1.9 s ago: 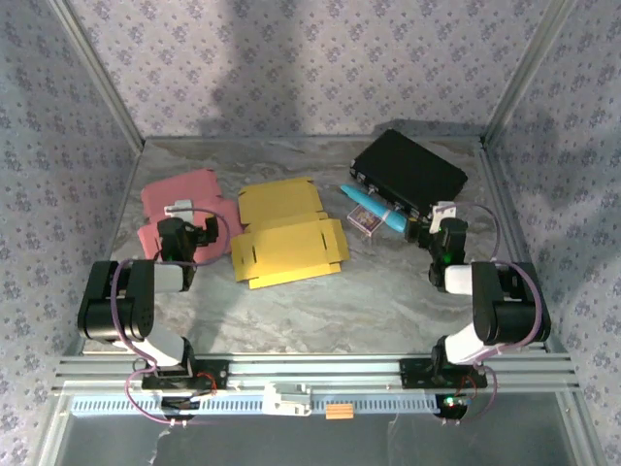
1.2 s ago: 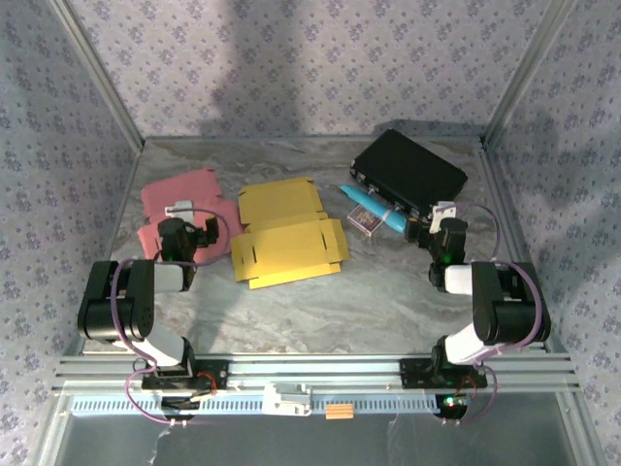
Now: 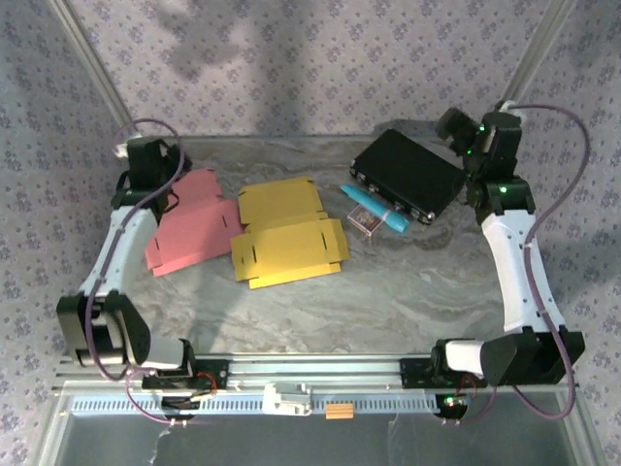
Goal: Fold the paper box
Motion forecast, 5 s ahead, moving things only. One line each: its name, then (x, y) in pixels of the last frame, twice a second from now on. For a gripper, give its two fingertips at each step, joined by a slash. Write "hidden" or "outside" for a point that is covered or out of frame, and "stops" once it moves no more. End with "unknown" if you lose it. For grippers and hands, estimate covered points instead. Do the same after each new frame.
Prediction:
yellow paper box: (286, 234) (286, 234) (288, 232) (288, 231) (288, 231) (288, 230) (288, 228) (288, 224) (288, 217) (287, 212) (290, 204)
robot's left gripper: (154, 176)/(177, 157) (232, 233)/(241, 227) (242, 242)/(249, 239) (245, 244)/(251, 241) (245, 247)/(251, 244) (245, 247)/(251, 244) (246, 246)/(252, 244) (242, 244)/(258, 240) (268, 247)/(287, 258) (263, 250)/(278, 267) (272, 245)/(274, 248)
robot's right gripper: (450, 117)/(482, 140) (361, 236)/(379, 252) (336, 244)/(347, 260) (339, 247)/(347, 261) (339, 247)/(346, 260) (341, 245)/(345, 255) (341, 245)/(343, 249) (341, 244)/(341, 244) (339, 228)/(339, 229) stops

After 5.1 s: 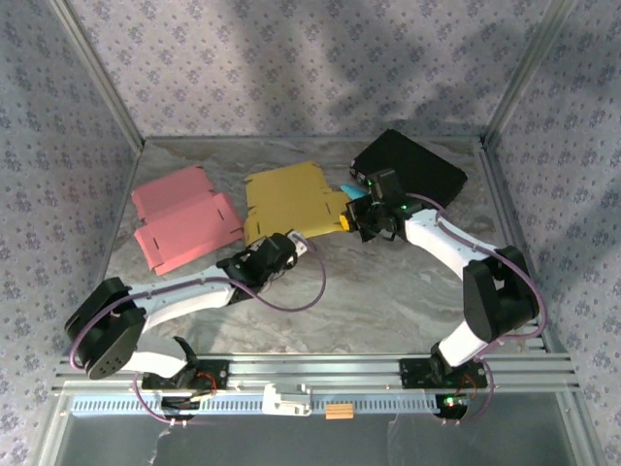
yellow paper box: (290, 203) (300, 184) (313, 201) (326, 218) (333, 229) (336, 236) (334, 240) (340, 240) (336, 240) stops
robot's left gripper: (274, 245)/(275, 245) (278, 222)/(278, 222) (277, 187)/(278, 187) (274, 217)/(275, 218) (282, 218)/(283, 219) (285, 217)/(286, 217) (286, 215)/(286, 216) (250, 213)/(278, 228) (251, 223)/(279, 231) (274, 221)/(282, 223) (275, 222)/(276, 222)
robot's right gripper: (342, 221)/(342, 222) (347, 179)/(355, 199) (385, 142)/(397, 167) (390, 146)/(404, 170) (337, 170)/(348, 190) (322, 176)/(328, 185) (324, 188)/(324, 189) (344, 184)/(345, 184) (350, 186)/(351, 186) (351, 188)/(352, 189) (348, 175)/(353, 195)

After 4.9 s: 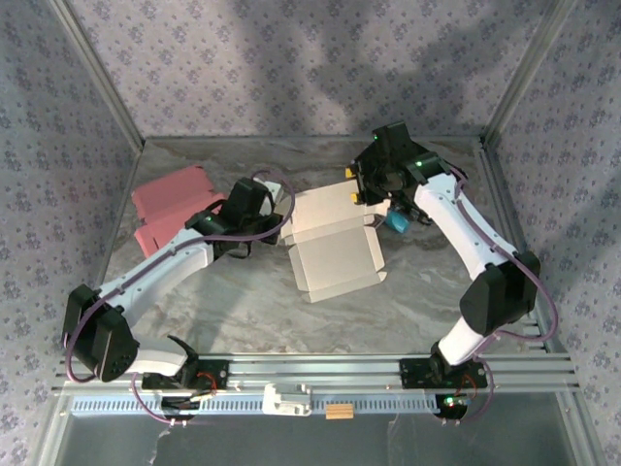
yellow paper box: (333, 238) (330, 239) (330, 240) (329, 241) (329, 241) (329, 241) (329, 241) (327, 243) (328, 257) (331, 264) (335, 265)
robot's left gripper: (276, 223)/(277, 223) (274, 225)/(274, 225) (273, 225)/(274, 225) (273, 225)/(274, 225) (250, 210)/(272, 210) (272, 205)/(288, 193) (281, 207)/(295, 194) (288, 211)/(301, 199) (259, 210)/(274, 195) (243, 232)/(254, 224) (249, 245)/(254, 243)
robot's right gripper: (349, 178)/(353, 194) (332, 174)/(337, 192) (324, 181)/(328, 192) (325, 186)/(325, 186) (327, 189)/(327, 190) (327, 189)/(327, 190) (326, 189)/(327, 190) (325, 190)/(325, 191) (327, 210)/(327, 210) (328, 219)/(329, 220) (335, 220)/(335, 221)

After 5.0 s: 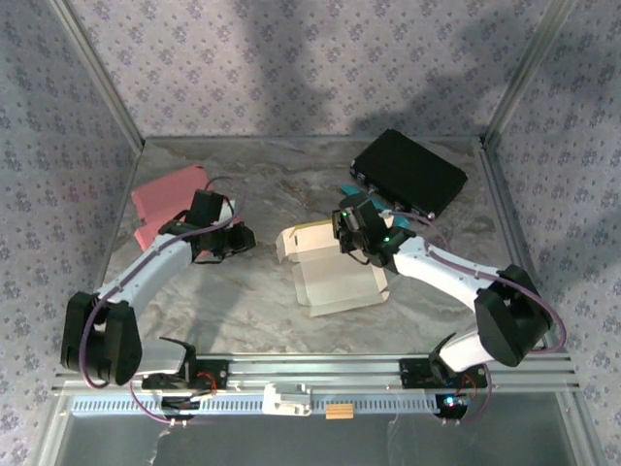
yellow paper box: (335, 265) (343, 270) (347, 271) (348, 271) (348, 270) (349, 270) (350, 271) (350, 271) (348, 270) (343, 270) (339, 269)
robot's left gripper: (249, 245)/(253, 243) (272, 247)/(278, 248) (285, 252)/(292, 255) (291, 255)/(300, 260) (292, 256)/(303, 261) (296, 255)/(307, 260) (299, 259)/(307, 262) (302, 258)/(306, 259) (302, 255)/(303, 255) (300, 253)/(301, 253) (297, 251)/(299, 251)
robot's right gripper: (335, 220)/(335, 221) (338, 222)/(338, 222) (338, 221)/(338, 222) (337, 221)/(337, 222) (337, 223)/(337, 223) (336, 224)/(336, 224) (338, 228)/(338, 228) (339, 230)/(339, 230) (339, 229)/(339, 229) (337, 228)/(337, 229) (345, 225)/(346, 239)

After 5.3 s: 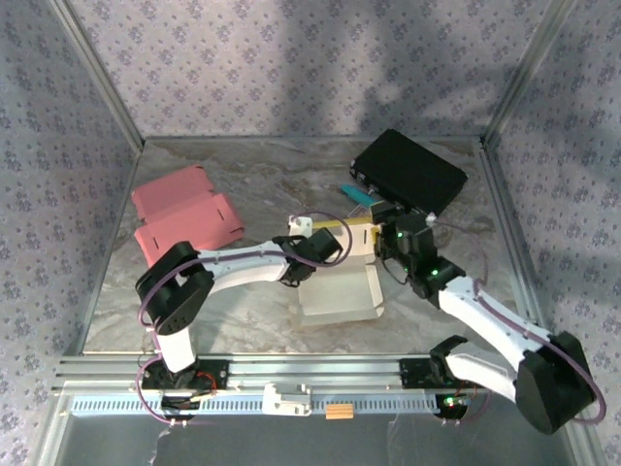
yellow paper box: (337, 268) (324, 261) (319, 264) (319, 264) (318, 264) (317, 265) (316, 265) (313, 266) (313, 264) (313, 265) (316, 256)
robot's left gripper: (292, 250)/(293, 250) (275, 247)/(277, 247) (273, 249)/(274, 250) stops
robot's right gripper: (372, 208)/(373, 228) (354, 186)/(364, 201) (340, 198)/(353, 209) (339, 206)/(351, 216) (332, 206)/(343, 217) (354, 246)/(366, 255) (349, 255)/(362, 263) (345, 259)/(357, 266) (343, 255)/(352, 259) (335, 255)/(343, 258) (334, 247)/(343, 249)

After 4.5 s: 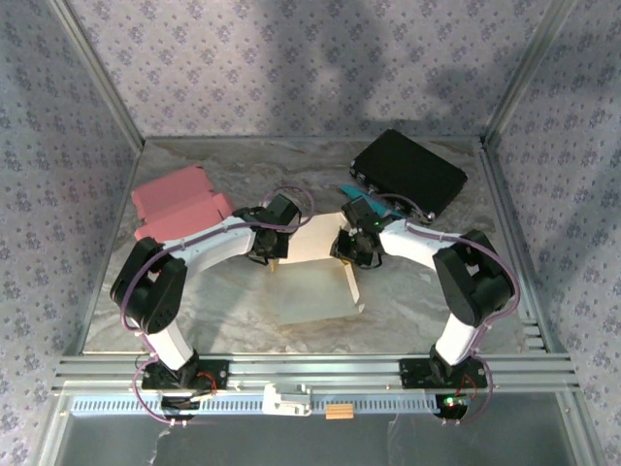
yellow paper box: (313, 265) (316, 256) (318, 246) (320, 237) (317, 240) stops
robot's left gripper: (271, 250)/(272, 250) (272, 251)/(273, 251) (273, 232)/(273, 232) (280, 231)/(281, 231) (281, 237)/(282, 237) stops
robot's right gripper: (335, 255)/(343, 258) (334, 248)/(343, 250) (384, 192)/(394, 197) (373, 211)/(380, 215) (365, 211)/(371, 214) (363, 210)/(369, 213) (370, 205)/(377, 208) (368, 207)/(374, 211) (361, 209)/(367, 212) (355, 215)/(364, 216) (352, 218)/(361, 216)

